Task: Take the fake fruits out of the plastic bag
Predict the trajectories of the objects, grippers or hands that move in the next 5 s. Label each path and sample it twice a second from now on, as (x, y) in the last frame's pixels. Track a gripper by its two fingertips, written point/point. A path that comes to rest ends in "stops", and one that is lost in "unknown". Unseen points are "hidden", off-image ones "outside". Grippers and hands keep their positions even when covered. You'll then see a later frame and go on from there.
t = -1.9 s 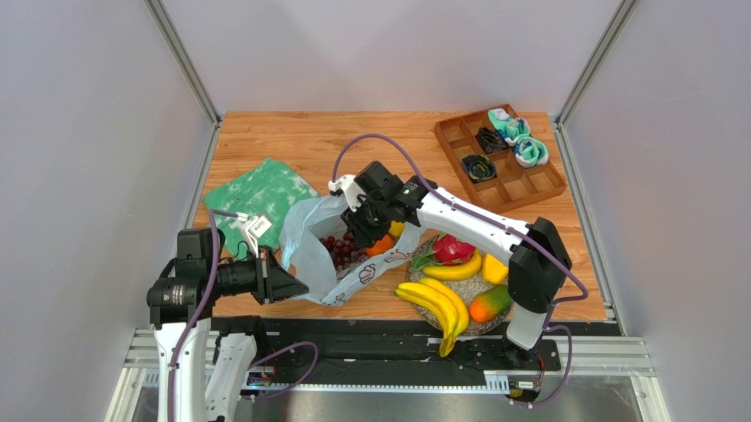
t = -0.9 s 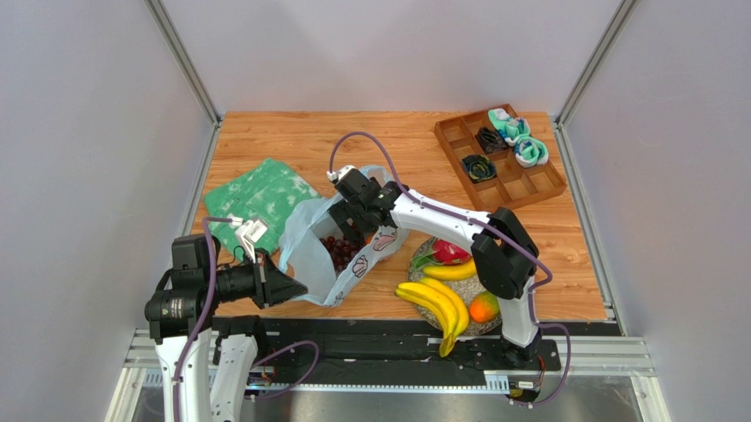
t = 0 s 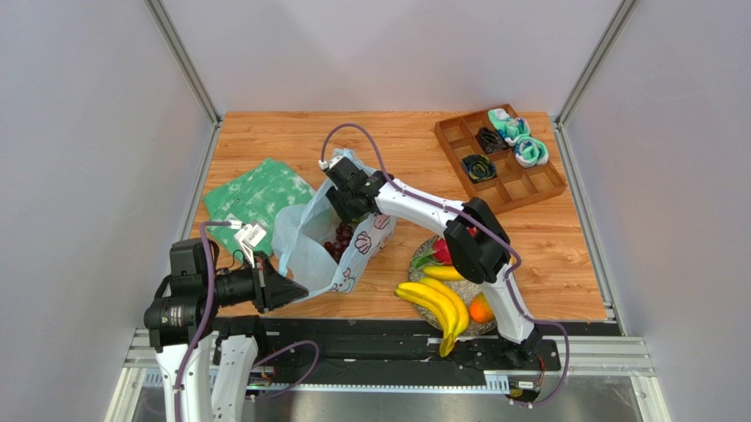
light blue printed plastic bag: (333, 229) (333, 225) (337, 223) (336, 220) (336, 220) (337, 222) (336, 220) (330, 218) (346, 231) (351, 246) (355, 241)
small green toy watermelon: (353, 218) (351, 218) (389, 208) (473, 254) (474, 284) stops
bunch of dark red grapes: (339, 241) (344, 239) (345, 236) (344, 234) (344, 234) (344, 234) (343, 234) (340, 233) (344, 246) (351, 253) (345, 252)
robot's left gripper: (308, 289)/(308, 289) (307, 279)/(307, 279) (305, 248)/(305, 248) (298, 239)/(298, 239) (298, 237)/(298, 237) (303, 240)/(303, 240) (298, 237)/(298, 237) (309, 149)/(318, 159) (347, 245)/(354, 246) (335, 265)/(350, 269) (345, 234)/(366, 242)
robot's right gripper: (348, 216)/(362, 206) (354, 225)/(368, 208) (396, 221)/(406, 200) (480, 269)/(488, 246) (477, 302)/(478, 265) (384, 194)/(398, 162) (366, 184)/(383, 160) (377, 167)/(377, 167) (392, 190)/(392, 190) (402, 209)/(402, 209) (403, 212)/(403, 212)

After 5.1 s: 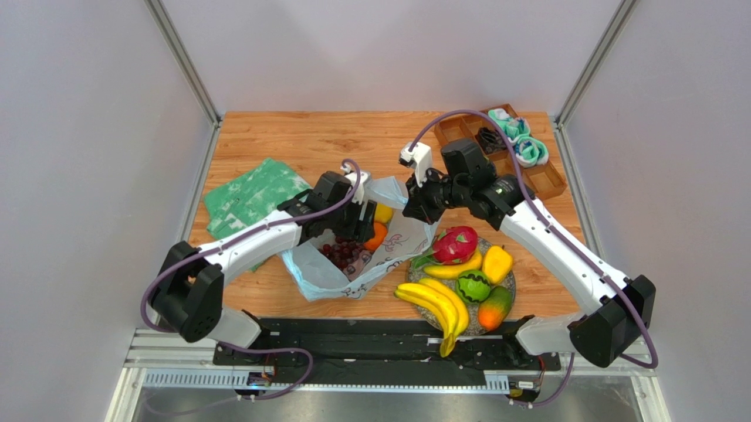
light blue printed plastic bag: (356, 240) (358, 244) (361, 242) (358, 231) (352, 222) (357, 226) (361, 233) (361, 240) (366, 249) (359, 238) (355, 229)
toy orange: (373, 236) (373, 239) (377, 236) (383, 240) (426, 267) (437, 271) stops
bunch of dark red grapes: (344, 252) (348, 247) (352, 244) (345, 246) hidden (346, 246) (346, 246) (345, 245) (342, 249) (344, 242) (347, 237)
robot's left gripper: (353, 226)/(374, 234) (363, 231)/(385, 237) (369, 229)/(388, 235) (370, 207)/(381, 222) (421, 250)/(421, 275) (441, 256)/(445, 278) (437, 223)/(442, 252) (387, 199)/(396, 212) (385, 218)/(387, 224) (400, 201)/(406, 225) (376, 207)/(394, 224)
robot's right gripper: (404, 213)/(404, 213) (406, 217)/(406, 217) (407, 216)/(407, 215) (422, 201)/(422, 201) (427, 179)/(427, 179) (429, 189)/(429, 189) (430, 191)/(430, 191) (438, 208)/(438, 208) (437, 216)/(437, 216) (423, 179)/(423, 179) (415, 216)/(415, 216)

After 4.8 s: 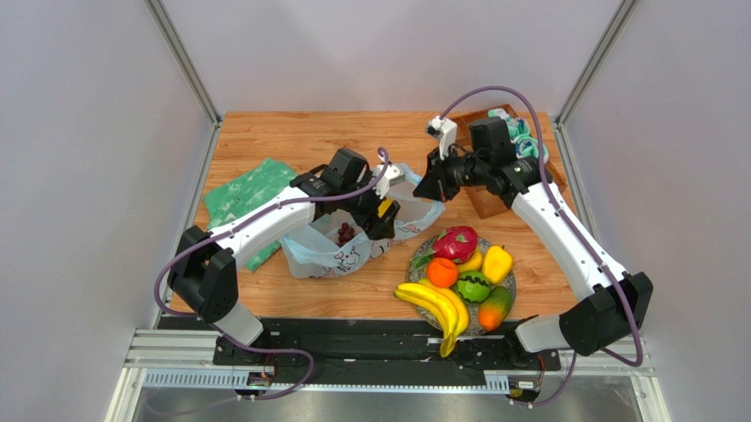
light blue printed plastic bag: (354, 229) (356, 229) (365, 232) (365, 232) (367, 232) (370, 229) (365, 224) (353, 224) (353, 227) (348, 216) (365, 230)
robot's left gripper: (379, 214)/(394, 236) (379, 206)/(395, 217) (366, 205)/(388, 212) (370, 209)/(391, 214) (375, 215)/(394, 218) (385, 213)/(397, 215) (384, 219)/(384, 219) (337, 235)/(337, 235) (361, 223)/(373, 238) (347, 209)/(365, 223) (355, 226)/(372, 238)
robot's right gripper: (414, 193)/(414, 193) (421, 225)/(421, 225) (429, 229)/(429, 229) (429, 229)/(429, 229) (426, 230)/(426, 230) (426, 230)/(426, 230) (425, 228)/(425, 228) (414, 214)/(414, 214) (415, 216)/(415, 216) (367, 160)/(367, 160) (395, 232)/(395, 232)

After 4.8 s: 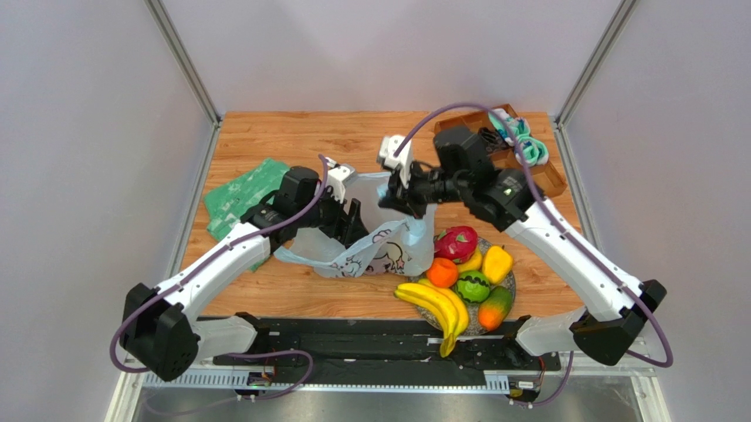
light blue printed plastic bag: (361, 229) (372, 233) (381, 230) (379, 228) (374, 225) (375, 224) (369, 221) (366, 218) (368, 216) stops
robot's left gripper: (351, 221)/(369, 234) (378, 236)/(394, 245) (401, 232)/(420, 238) (403, 235)/(407, 236) (390, 226)/(405, 235) (393, 232)/(408, 238) (384, 210)/(384, 210) (370, 203)/(375, 206) (379, 217)/(390, 218) (379, 250)/(392, 255) (393, 241)/(408, 250)
robot's right gripper: (380, 202)/(380, 202) (415, 247)/(415, 246) (420, 252)/(420, 251) (421, 247)/(421, 247) (419, 236)/(419, 236) (418, 235)/(418, 235) (423, 175)/(423, 175) (430, 179)/(430, 179) (402, 170)/(402, 170) stops

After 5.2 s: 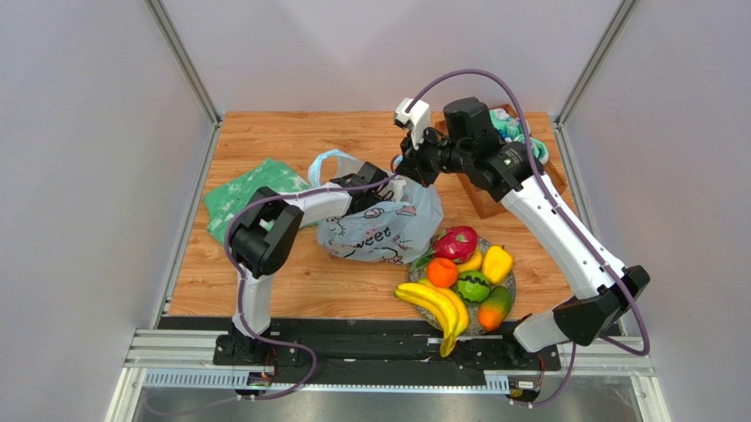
light blue printed plastic bag: (377, 213) (371, 212) (364, 202) (372, 200) (364, 197) (364, 195) (364, 195) (364, 195) (364, 194) (364, 192) (372, 208)
yellow toy lemon: hidden (371, 184) (355, 148) (379, 204) (448, 241) (476, 244) (483, 247) (480, 255) stops
robot's left gripper: (395, 240)/(409, 247) (366, 194)/(376, 200) (352, 151)/(360, 159) (380, 202)/(382, 223) (446, 237)/(445, 258) (477, 238)/(481, 260) (477, 243)/(483, 264) (474, 244)/(479, 271) (447, 190)/(455, 221) (342, 138)/(363, 156) (350, 193)/(366, 203)
robot's right gripper: (397, 170)/(397, 170) (408, 162)/(408, 162) (387, 123)/(387, 123) (388, 127)/(388, 127) (394, 127)/(394, 127) (405, 126)/(405, 126) (405, 127)/(405, 127) (405, 127)/(405, 127) (404, 125)/(404, 125) (369, 109)/(369, 108) (391, 175)/(391, 175)

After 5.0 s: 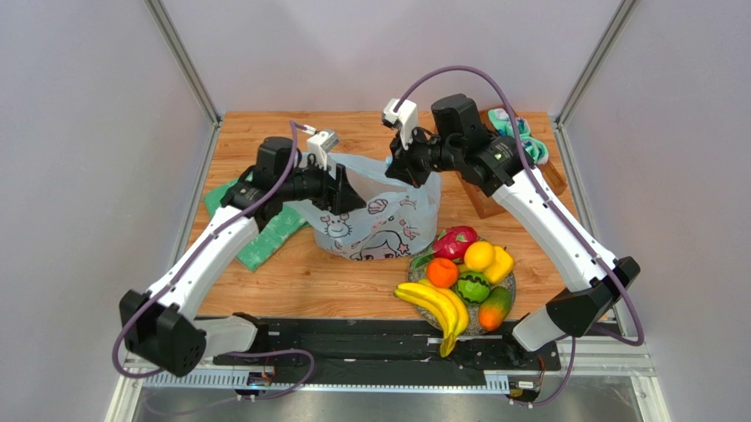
light blue printed plastic bag: (372, 207) (374, 213) (374, 217) (378, 219) (373, 211) (363, 212) (370, 195) (367, 182) (352, 167) (347, 164) (343, 161)
bunch of dark red grapes: hidden hidden hidden hidden (367, 203) (346, 146) (349, 154) (409, 227) (456, 267) (473, 277) (468, 291)
robot's left gripper: (350, 195)/(366, 203) (356, 197)/(368, 206) (356, 225)/(375, 237) (368, 234)/(380, 242) (371, 208)/(371, 208) (350, 140)/(350, 140) (345, 141)/(345, 141) (417, 224)/(417, 224) (463, 264)/(463, 264) (480, 272)/(480, 272) (482, 269)/(476, 282)
robot's right gripper: (387, 173)/(387, 173) (417, 195)/(417, 195) (418, 192)/(418, 192) (414, 191)/(414, 191) (413, 188)/(413, 188) (399, 150)/(399, 150) (375, 132)/(403, 110) (480, 111)/(526, 95) (530, 137)/(577, 133) (523, 136)/(568, 132) (521, 136)/(566, 132)

